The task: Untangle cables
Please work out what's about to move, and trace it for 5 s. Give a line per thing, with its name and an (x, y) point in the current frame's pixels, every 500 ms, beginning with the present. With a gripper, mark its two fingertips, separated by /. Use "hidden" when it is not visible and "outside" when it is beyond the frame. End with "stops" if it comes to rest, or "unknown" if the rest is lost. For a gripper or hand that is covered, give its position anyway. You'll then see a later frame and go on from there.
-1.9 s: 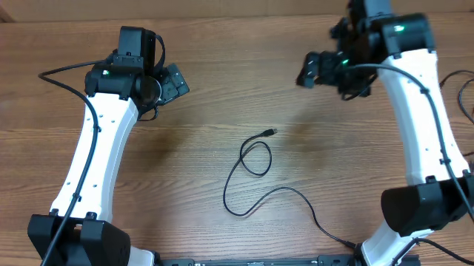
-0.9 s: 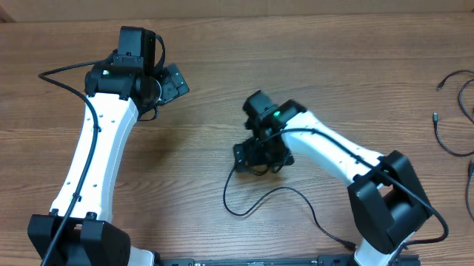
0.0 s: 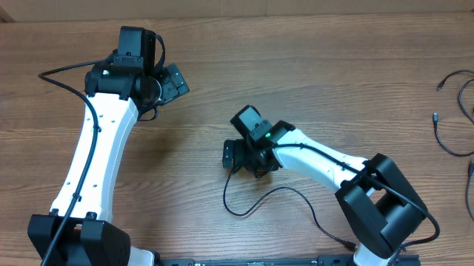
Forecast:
black cable with plugs: (270, 189) (270, 189) (272, 185) (287, 117) (304, 38) (357, 35) (393, 43) (382, 54) (381, 66) (385, 75) (385, 75)
robot's right gripper: (226, 160)/(258, 163) (237, 163)/(244, 164) (245, 165)/(245, 165) (284, 84)/(284, 84) outside outside outside (445, 19)/(445, 19) (415, 27)/(450, 43) (376, 59)/(411, 71) (351, 84)/(382, 98)

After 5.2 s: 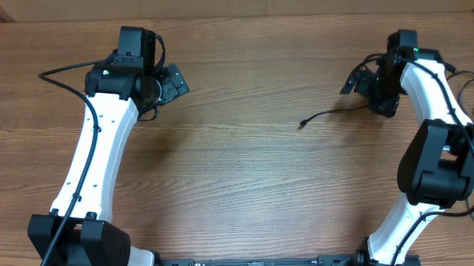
black cable with plugs: (385, 75) (385, 75) (388, 71) (410, 52) (409, 50) (418, 77) stops
robot's right gripper: (344, 93)/(373, 110) (336, 103)/(353, 114) (350, 85)/(350, 85) (419, 10)/(419, 10) (414, 35)/(414, 35) (408, 64)/(444, 71) (399, 37)/(441, 43) (371, 55)/(412, 68) (354, 59)/(390, 75) stops

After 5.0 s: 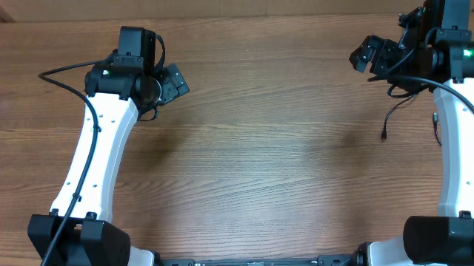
robot's left gripper: (146, 105)/(180, 86) (145, 105)/(180, 86) (129, 98)/(167, 76) (116, 101)/(155, 78) (110, 121)/(150, 98) (126, 137)/(159, 123) (123, 139)/(152, 134) (117, 147)/(147, 143) (120, 156)/(155, 148) (123, 157)/(162, 154) (124, 157)/(163, 154)

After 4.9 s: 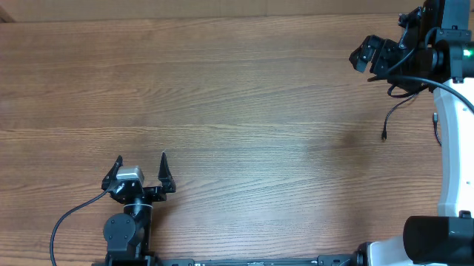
robot's right gripper: (353, 59)/(389, 75) (353, 59)/(389, 75) (353, 59)/(389, 75) (353, 59)/(389, 74) (360, 40)/(399, 53) (344, 69)/(381, 77) (334, 107)/(369, 106) (331, 135)/(366, 130) (332, 147)/(366, 145) (336, 150)/(371, 147) (331, 153)/(370, 145)

